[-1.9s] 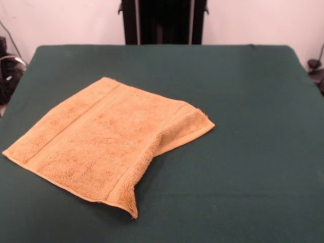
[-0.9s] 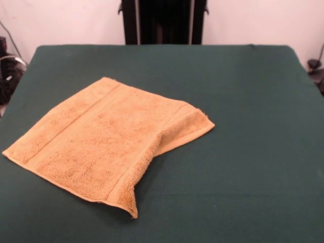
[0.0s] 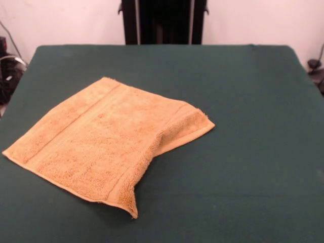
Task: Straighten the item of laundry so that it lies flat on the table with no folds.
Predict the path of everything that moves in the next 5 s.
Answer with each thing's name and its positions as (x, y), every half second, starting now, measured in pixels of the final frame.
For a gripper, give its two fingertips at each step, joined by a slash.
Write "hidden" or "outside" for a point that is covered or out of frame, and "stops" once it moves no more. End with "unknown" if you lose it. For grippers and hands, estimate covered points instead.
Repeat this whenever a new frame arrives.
gripper: outside outside outside outside outside outside outside outside outside outside/(288, 50) (301, 104)/(268, 103)

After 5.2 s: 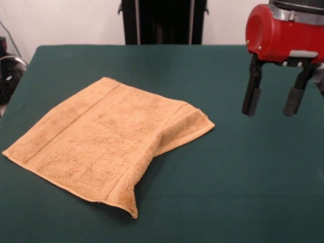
gripper: (288, 111)/(257, 111) (272, 106)/(240, 106) (234, 92)/(198, 89) (177, 85)/(139, 81) (155, 88)/(117, 84) (154, 92)/(117, 88) (151, 107)/(117, 103) (150, 132)/(121, 129) (144, 148)/(117, 146) (138, 157)/(112, 154) (141, 170)/(117, 168)

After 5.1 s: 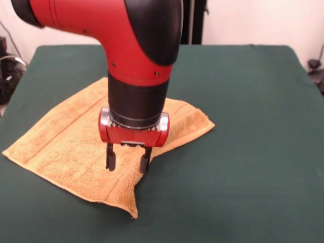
gripper: (141, 170)/(117, 168) (145, 174)/(123, 173) (145, 174)/(123, 173) (144, 178)/(122, 177) (144, 184)/(121, 183) stops

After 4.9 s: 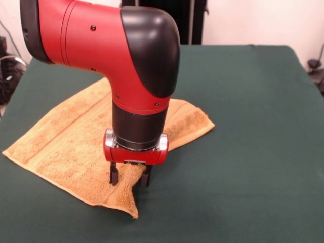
gripper: (143, 185)/(121, 183) (143, 185)/(121, 183) (144, 167)/(121, 165) (138, 151)/(112, 149) (134, 147)/(107, 144) (136, 151)/(111, 148) (136, 160)/(113, 158) (136, 180)/(114, 178) (133, 191)/(111, 189) stops

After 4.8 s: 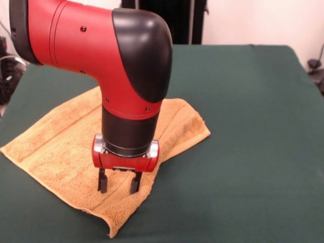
gripper: (132, 193)/(109, 191) (133, 186)/(110, 184) (130, 148)/(105, 145) (124, 131)/(96, 127) (124, 134)/(96, 131) (110, 144)/(79, 140) (99, 158)/(67, 153) (104, 166)/(73, 162) (112, 177)/(86, 174) (125, 188)/(102, 186) (123, 194)/(100, 191)

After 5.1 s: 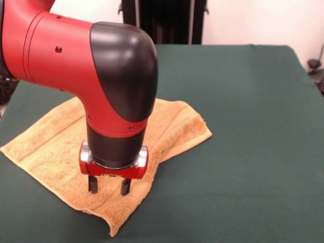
gripper: (123, 194)/(100, 192) (123, 194)/(100, 192) (123, 180)/(100, 177) (110, 150)/(82, 147) (103, 140)/(72, 135) (101, 128)/(69, 123) (93, 37)/(56, 30) outside outside outside outside

